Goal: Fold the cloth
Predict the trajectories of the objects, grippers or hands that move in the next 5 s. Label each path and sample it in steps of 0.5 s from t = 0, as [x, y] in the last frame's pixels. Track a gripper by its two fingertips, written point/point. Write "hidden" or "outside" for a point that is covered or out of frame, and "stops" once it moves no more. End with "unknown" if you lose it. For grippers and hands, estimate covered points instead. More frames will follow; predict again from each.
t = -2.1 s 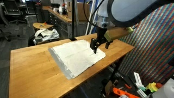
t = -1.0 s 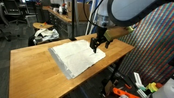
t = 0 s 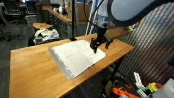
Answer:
gripper: [106, 48]/[95, 52] [105, 45]/[96, 47] [105, 49]/[97, 51] [106, 51]/[99, 52] [106, 52]/[99, 53] [105, 53]/[99, 54] [103, 54]/[101, 54] [100, 54]/[100, 54] [96, 51]/[96, 51] [93, 47]/[92, 47] [87, 49]/[87, 49]

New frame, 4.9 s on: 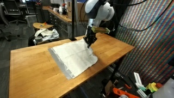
white cloth: [75, 56] [74, 57] [73, 58] stops
gripper: [89, 48]/[89, 48] [84, 51]/[84, 51] [80, 55]/[80, 55] [79, 58]/[78, 58] [77, 60]/[77, 60] [75, 63]/[74, 63] [74, 66]/[68, 69] [78, 45]/[68, 45] [85, 41]/[77, 40] [87, 44]/[80, 43] [87, 47]/[80, 45]

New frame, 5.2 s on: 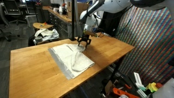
gripper: [86, 48]/[79, 46] [83, 48]/[80, 48] [81, 48]/[80, 48] [75, 44]/[74, 44] [67, 45]/[65, 45] [66, 47]/[59, 47] [80, 43]/[72, 42] [85, 46]/[77, 45] [83, 49]/[76, 48] [79, 50]/[77, 49] [76, 48]/[76, 48]

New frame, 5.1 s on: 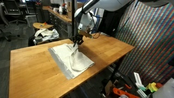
gripper: [75, 47]/[74, 47] [69, 45]/[67, 45] [62, 49]/[57, 49] [63, 48]/[53, 47] [68, 44]/[59, 44] [68, 41]/[58, 42] [69, 42]/[60, 43] [69, 42]/[60, 43] [68, 43]/[60, 43] [65, 46]/[59, 45] [65, 48]/[59, 46]

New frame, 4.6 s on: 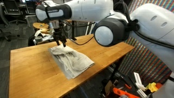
gripper: [65, 47]/[60, 45] [64, 48]/[59, 46] [64, 50]/[59, 47] [65, 50]/[61, 47] [68, 48]/[64, 46] [67, 45]/[63, 42] [64, 45]/[60, 42] [64, 48]/[60, 45] [65, 49]/[61, 46] [67, 49]/[63, 46] [69, 49]/[66, 46]

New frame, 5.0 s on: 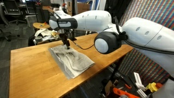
gripper: [69, 49]/[66, 46] [70, 49]/[68, 46] [72, 48]/[70, 46] [73, 48]/[71, 45] [76, 47]/[74, 44] [76, 46]/[75, 43] [70, 36]/[66, 33] [56, 40]/[49, 38] [62, 45]/[53, 45] [64, 44]/[56, 44] [62, 46]/[58, 46]

